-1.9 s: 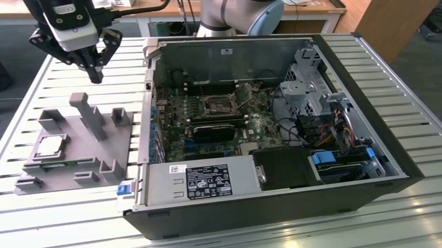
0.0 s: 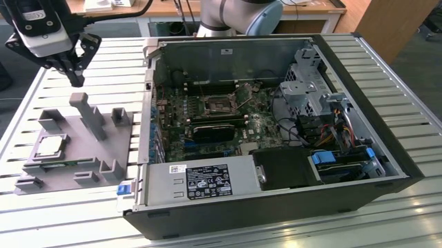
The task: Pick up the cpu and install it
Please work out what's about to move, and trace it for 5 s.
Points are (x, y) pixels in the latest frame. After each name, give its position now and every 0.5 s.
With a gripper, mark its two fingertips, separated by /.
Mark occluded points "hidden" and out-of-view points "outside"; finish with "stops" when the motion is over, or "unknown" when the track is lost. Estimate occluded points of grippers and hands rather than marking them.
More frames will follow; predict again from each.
gripper: (84, 96)/(84, 96) (78, 97)/(78, 97) (72, 98)/(72, 98) (67, 99)/(66, 99) (60, 100)/(59, 100) (52, 101)/(51, 101) (41, 104)/(41, 104) (31, 106)/(30, 106) (23, 107)/(22, 107) (18, 108)/(18, 108) (17, 109)/(17, 109)

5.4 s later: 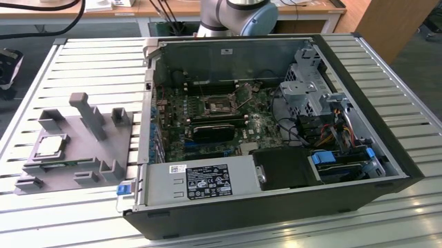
gripper: (18, 110)/(17, 110) (20, 112)/(20, 112) (21, 114)/(20, 114) (21, 115)/(21, 115) (26, 118)/(18, 118) (33, 122)/(11, 122) (37, 124)/(7, 125) (40, 127)/(6, 127) (42, 129)/(8, 130) (43, 130)/(10, 132) (46, 133)/(13, 134)

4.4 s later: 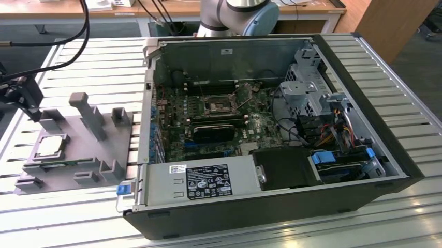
gripper: (43, 130)/(9, 131) (45, 132)/(12, 134) (48, 135)/(15, 136) (50, 137)/(18, 139) (53, 140)/(21, 142) (56, 142)/(25, 144) (60, 145)/(30, 147) (62, 147)/(32, 149) (64, 149)/(34, 151) (64, 150)/(35, 152) (65, 152)/(37, 154)

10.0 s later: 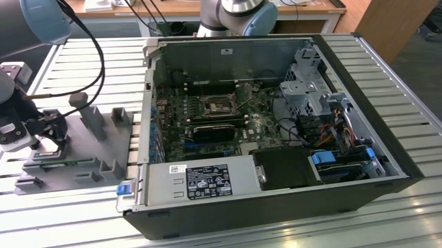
silver CPU chip: (50, 145) (50, 145) (50, 145) (50, 145) (49, 144) (47, 142) (45, 140) (44, 139) stops
gripper: (67, 154)/(43, 155) (66, 154)/(43, 155) (66, 153)/(43, 155) (66, 153)/(43, 155) (64, 153)/(44, 155) (62, 152)/(43, 153) (61, 150)/(41, 151) stops

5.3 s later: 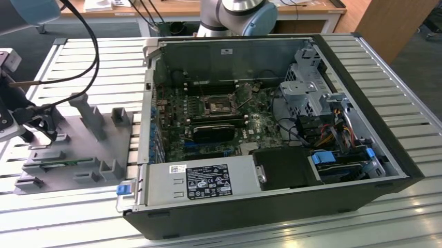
silver CPU chip: (42, 137) (41, 137) (40, 136) (39, 135) (39, 134) (38, 134) (37, 133) (36, 132) stops
gripper: (58, 147)/(38, 149) (58, 147)/(37, 148) (57, 146)/(37, 148) (56, 145)/(36, 147) (56, 145)/(35, 146) (55, 144)/(34, 146) (54, 143)/(33, 145) (53, 142)/(32, 144) stops

